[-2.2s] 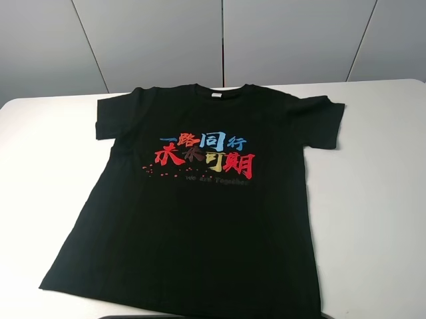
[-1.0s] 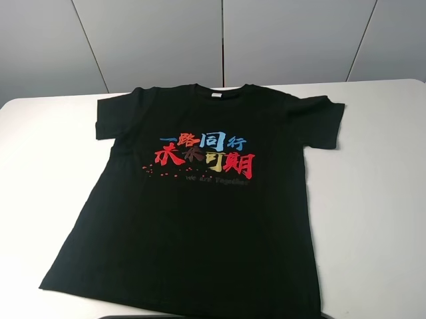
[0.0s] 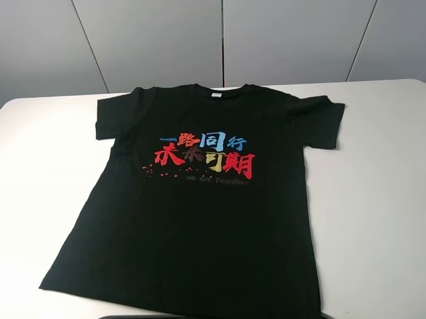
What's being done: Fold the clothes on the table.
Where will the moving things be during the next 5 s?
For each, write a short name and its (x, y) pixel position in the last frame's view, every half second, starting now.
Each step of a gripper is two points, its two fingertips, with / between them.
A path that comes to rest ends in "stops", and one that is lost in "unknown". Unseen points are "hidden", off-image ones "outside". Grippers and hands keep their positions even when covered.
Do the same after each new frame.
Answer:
black printed T-shirt: (200, 200) (200, 200) (200, 200) (200, 200) (200, 200) (200, 200) (200, 200) (199, 199) (197, 197) (196, 195) (194, 194)
left gripper: outside outside outside (60, 129)/(64, 126) (105, 148)/(109, 145) (120, 159)/(124, 156) (125, 166)/(128, 163) (124, 160)/(127, 158) (122, 156)/(125, 154) (120, 152)/(123, 150) (117, 148)/(121, 146)
right gripper: outside outside (391, 116)/(389, 108) (338, 128)/(335, 122) (312, 147)/(309, 143) (304, 153)/(301, 148) (298, 154)/(296, 148) (298, 154)/(295, 148) (294, 159)/(292, 154) (291, 166)/(288, 161) (287, 172)/(284, 167)

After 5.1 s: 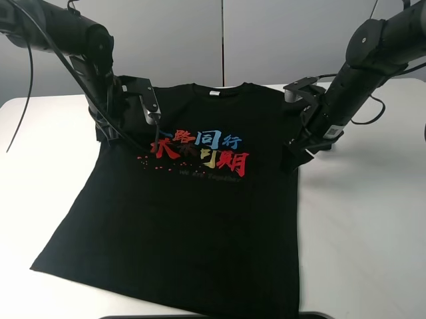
black printed T-shirt: (194, 193) (190, 187) (190, 185) (191, 185) (196, 184) (214, 171) (232, 115) (238, 101) (240, 131) (242, 161) (243, 172)
left gripper: (117, 148)/(120, 146) (115, 136)/(118, 134) (114, 134)/(118, 132) (114, 134)/(118, 132) (117, 132)/(121, 130) (126, 117)/(129, 115) (130, 72)/(134, 70) (122, 70)/(125, 68) (109, 108)/(112, 105) (95, 145)/(99, 142) (101, 151)/(105, 148)
right gripper: (287, 173)/(284, 168) (279, 171)/(276, 167) (270, 180)/(267, 175) (271, 179)/(268, 176) (276, 177)/(273, 174) (289, 148)/(286, 145) (302, 84)/(298, 82) (315, 81)/(311, 78) (331, 124)/(327, 121) (348, 168)/(344, 164) (350, 175)/(346, 171)

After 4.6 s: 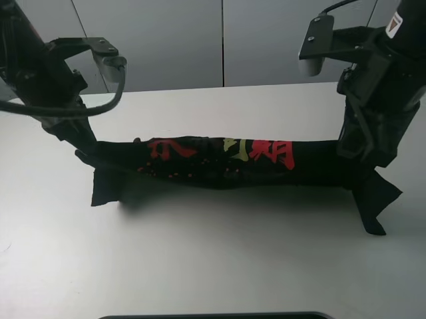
left gripper: (93, 153)/(97, 150) (103, 151)/(107, 148) (114, 138)/(117, 135) (120, 127)/(133, 125) (107, 131)/(138, 133) (94, 149)/(129, 149) (88, 163)/(121, 162) (87, 169)/(120, 169) (84, 172)/(118, 173) stops
right gripper: (351, 177)/(347, 173) (350, 174)/(345, 170) (314, 163)/(310, 160) (298, 154)/(295, 150) (294, 145)/(323, 136) (300, 150)/(347, 141) (308, 155)/(359, 149) (307, 156)/(360, 151) (305, 169)/(358, 164) (306, 173)/(357, 170) (308, 175)/(359, 174)

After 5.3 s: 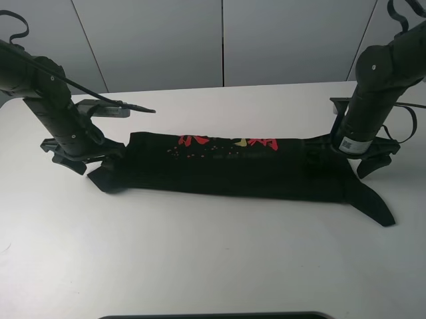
black printed T-shirt: (242, 170) (242, 170) (240, 168) (242, 167) (260, 163) (278, 158) (260, 150) (235, 154) (216, 157) (213, 159) (212, 160)
left gripper: (83, 173)/(117, 174) (83, 173)/(117, 174) (83, 173)/(116, 173) (83, 173)/(116, 173) (82, 167)/(117, 169) (81, 162)/(118, 165) stops
right gripper: (310, 176)/(360, 177) (314, 178)/(356, 179) (320, 180)/(328, 178) (325, 176)/(331, 175) (335, 158)/(341, 157) (346, 140)/(352, 139) (303, 116)/(309, 116) (245, 123)/(251, 124) (200, 128)/(210, 131) (191, 126)/(225, 129) (236, 120)/(277, 115)

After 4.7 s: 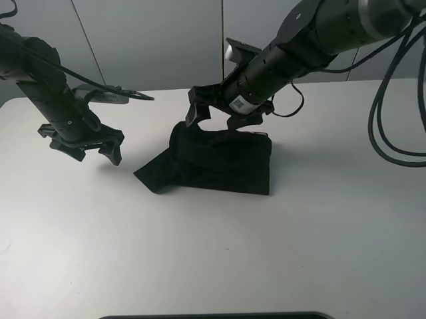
black printed T-shirt: (212, 160) (212, 160) (212, 160) (212, 160) (212, 160) (212, 160) (206, 154) stops
left gripper: (81, 160)/(118, 164) (83, 158)/(119, 161) (114, 154)/(147, 160) (152, 150)/(180, 159) (184, 158)/(204, 168) (182, 168)/(190, 170) (150, 136)/(155, 136) (118, 106)/(145, 110) (87, 82)/(116, 88) outside outside
right gripper: (188, 126)/(230, 129) (262, 116)/(304, 107) (302, 132)/(338, 123) (333, 153)/(362, 148) (361, 175)/(390, 177) (358, 173)/(388, 177) (357, 173)/(387, 177) (358, 175)/(389, 180) (374, 170)/(405, 177) outside outside

